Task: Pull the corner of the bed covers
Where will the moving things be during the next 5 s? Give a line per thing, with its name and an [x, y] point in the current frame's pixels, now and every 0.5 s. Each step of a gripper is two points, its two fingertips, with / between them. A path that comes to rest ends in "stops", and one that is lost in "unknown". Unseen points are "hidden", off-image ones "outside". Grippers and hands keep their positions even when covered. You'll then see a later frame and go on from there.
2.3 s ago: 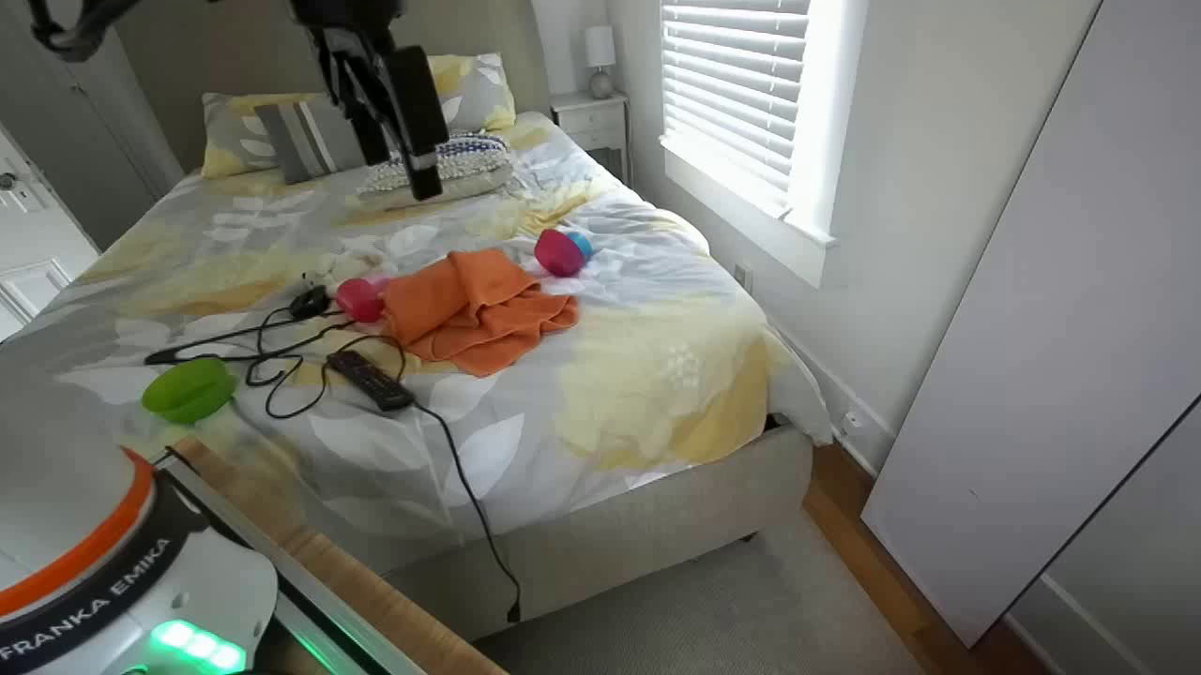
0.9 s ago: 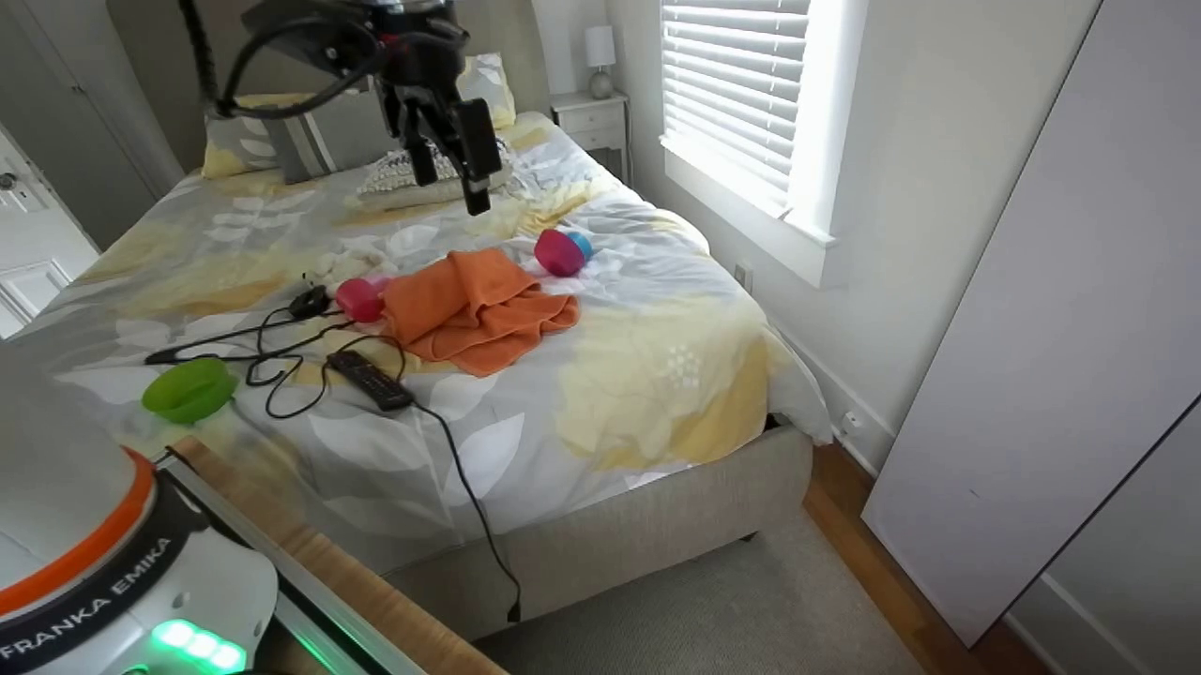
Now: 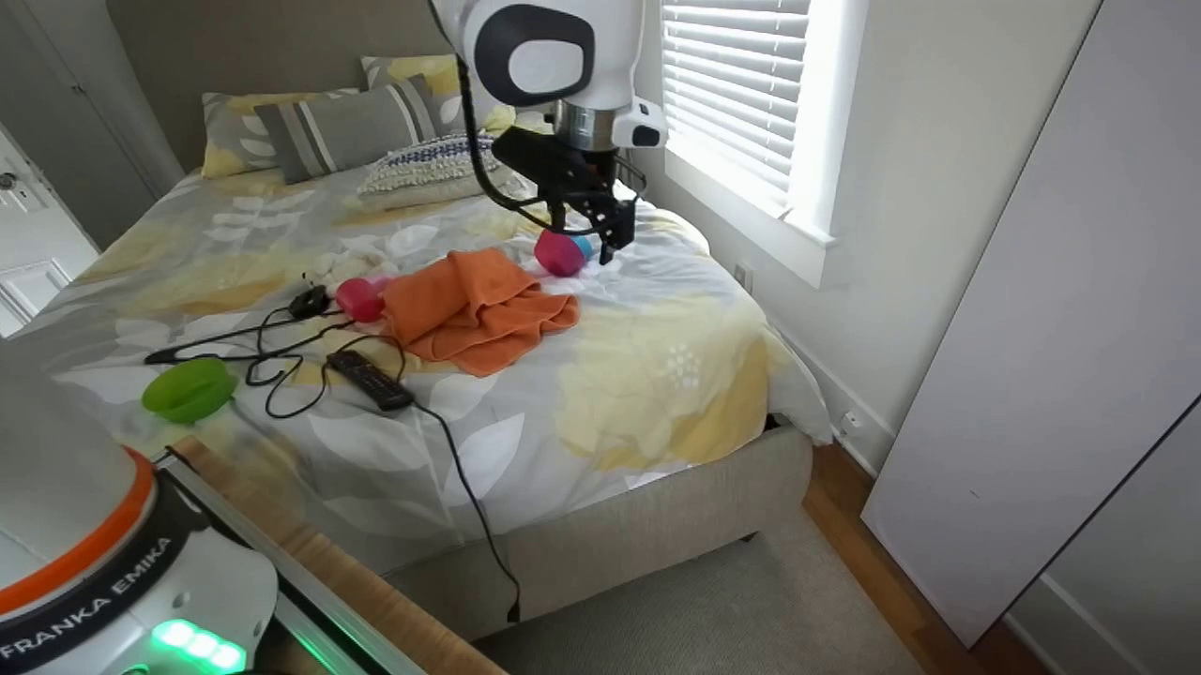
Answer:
gripper: [605, 262]/[560, 235] [691, 307]/[644, 277] [708, 334]/[667, 300] [712, 334]/[672, 301] [722, 350]/[685, 315] [732, 359]/[700, 322] [741, 361]/[717, 333] [730, 347]/[722, 337] [729, 340]/[725, 335] [729, 331]/[726, 328] [721, 311]/[718, 308]

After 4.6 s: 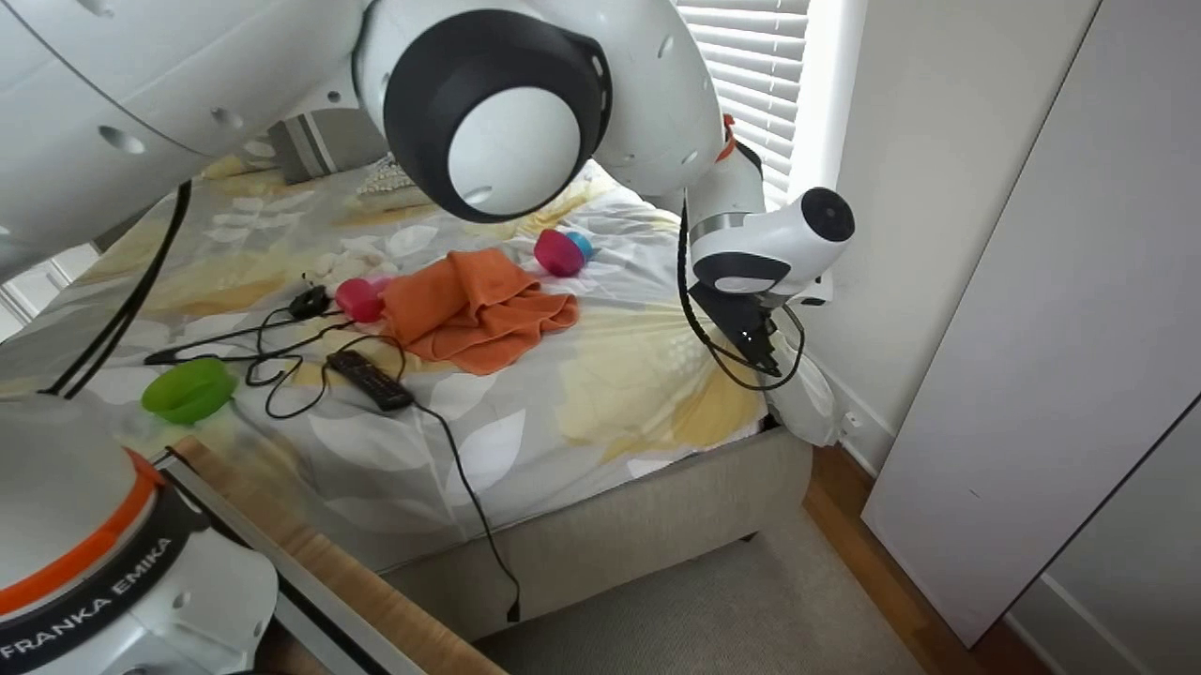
grey and yellow floral duvet: [407, 334] [405, 332] [404, 331] [402, 330] [399, 329] [388, 325] [365, 319] [352, 315] [347, 313] [314, 309] [293, 309]
gripper: [728, 326]/[726, 324] [716, 308]/[713, 306] [699, 302]/[696, 300] [681, 300]/[678, 299] [685, 301]/[681, 301] [628, 270]/[625, 270] [509, 258]/[505, 260] [446, 272]/[442, 274] [423, 260]/[420, 262] [304, 251]/[301, 253] [176, 258]/[174, 261]

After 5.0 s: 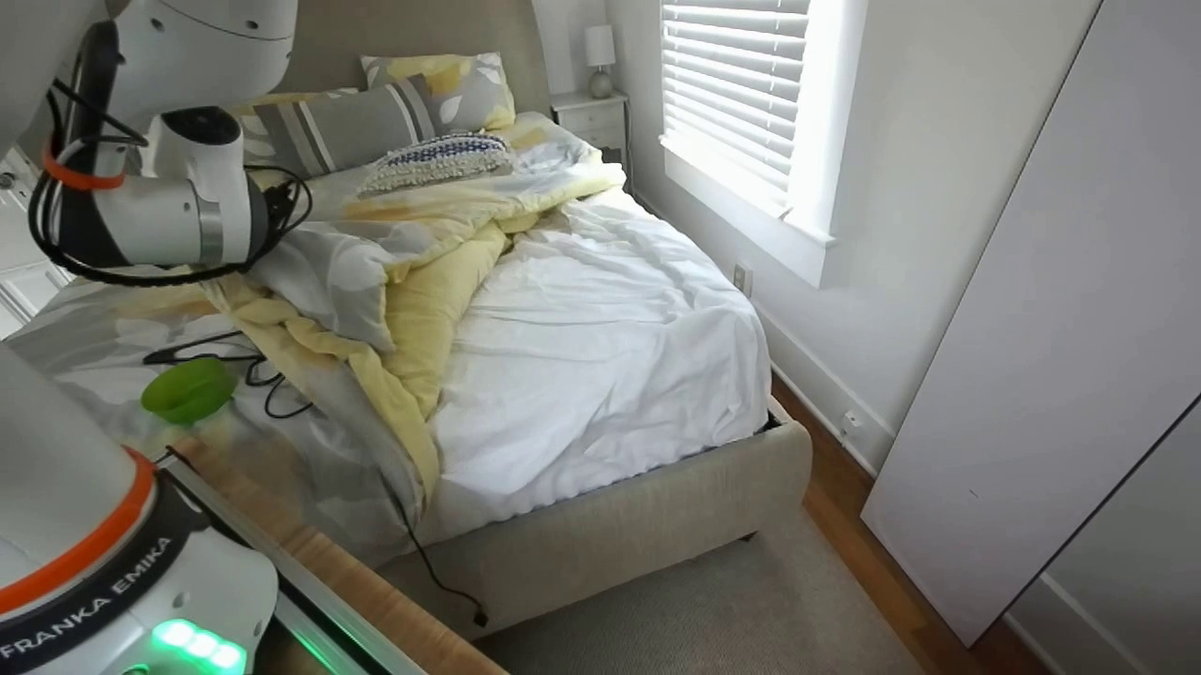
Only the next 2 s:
gripper: [176, 258]/[174, 261] [95, 272]/[87, 294] [251, 226]/[226, 262] [382, 229]/[347, 263] [449, 266]/[399, 294]

